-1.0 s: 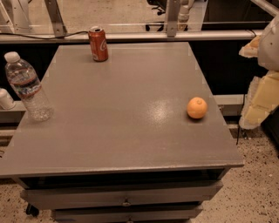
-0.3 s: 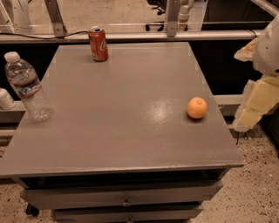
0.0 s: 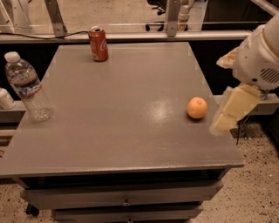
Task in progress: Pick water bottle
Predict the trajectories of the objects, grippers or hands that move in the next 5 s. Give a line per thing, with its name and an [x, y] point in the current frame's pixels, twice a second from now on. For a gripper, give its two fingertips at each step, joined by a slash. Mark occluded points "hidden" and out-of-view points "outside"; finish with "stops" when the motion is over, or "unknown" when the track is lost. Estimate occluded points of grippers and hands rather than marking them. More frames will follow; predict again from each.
clear plastic water bottle: [28, 88] [28, 88] [28, 88] [28, 88] [28, 88] [28, 88] [28, 88] [28, 88] [28, 88] [27, 88] [23, 88]
robot gripper: [215, 131]/[218, 63] [174, 129]/[184, 63] [137, 129]/[151, 63] [112, 131]/[129, 62] [97, 128]/[118, 61] [75, 117]/[98, 55] [55, 113]/[79, 55] [36, 114]/[60, 58] [18, 116]/[41, 62] [10, 112]/[30, 71] [11, 105]/[25, 77]

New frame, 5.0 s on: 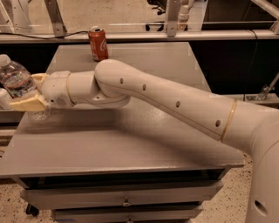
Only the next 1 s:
clear plastic water bottle: [23, 88] [30, 80] [55, 64]
robot gripper: [11, 105]/[25, 77] [19, 94]/[33, 69] [42, 76]/[55, 54]

